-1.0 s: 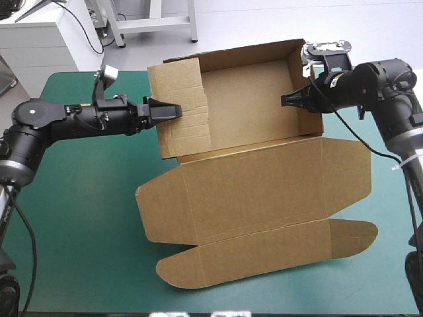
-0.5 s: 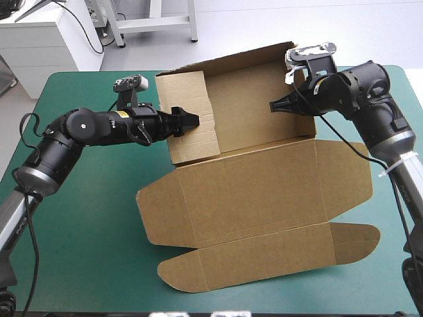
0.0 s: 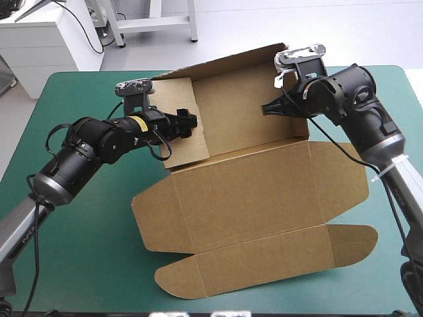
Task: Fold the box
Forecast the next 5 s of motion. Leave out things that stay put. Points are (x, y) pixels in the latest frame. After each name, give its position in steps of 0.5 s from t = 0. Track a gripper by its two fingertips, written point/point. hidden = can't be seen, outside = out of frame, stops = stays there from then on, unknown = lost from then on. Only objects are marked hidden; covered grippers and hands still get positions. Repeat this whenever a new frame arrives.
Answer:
brown cardboard box: (247, 172) (250, 173) (247, 182) (238, 200) (233, 210) (231, 213) (230, 214) (230, 213) (230, 213) (230, 213) (241, 198)
left gripper: (186, 114)/(188, 133) (167, 125)/(175, 132) (159, 133)/(170, 135) (164, 147)/(174, 148) (168, 157)/(176, 157) (169, 161)/(177, 162) (166, 157)/(184, 160) (147, 119)/(182, 122) (66, 153)/(106, 161) (45, 218)/(83, 225) (78, 244)/(85, 246)
right gripper: (291, 109)/(297, 109) (293, 109)/(299, 109) (290, 117)/(297, 117) (285, 141)/(292, 141) (281, 159)/(288, 159) (278, 165)/(285, 165) (271, 164)/(290, 163) (277, 134)/(312, 132) (276, 149)/(308, 148) (265, 163)/(296, 162) (290, 153)/(297, 152)

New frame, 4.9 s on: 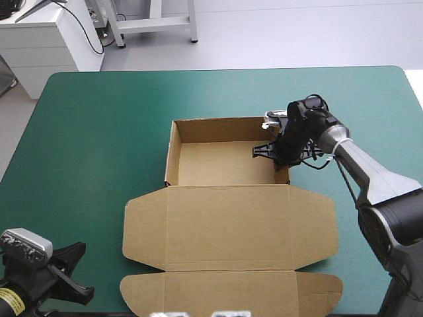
brown cardboard box: (229, 213) (278, 153) (310, 158) (342, 165) (374, 172) stops
right gripper: (277, 168)/(284, 167) (331, 107)/(339, 107) outside outside outside outside (363, 116)/(397, 121) (358, 185)/(374, 186) (359, 232)/(364, 230) (364, 241)/(370, 239) (364, 240)/(370, 238)

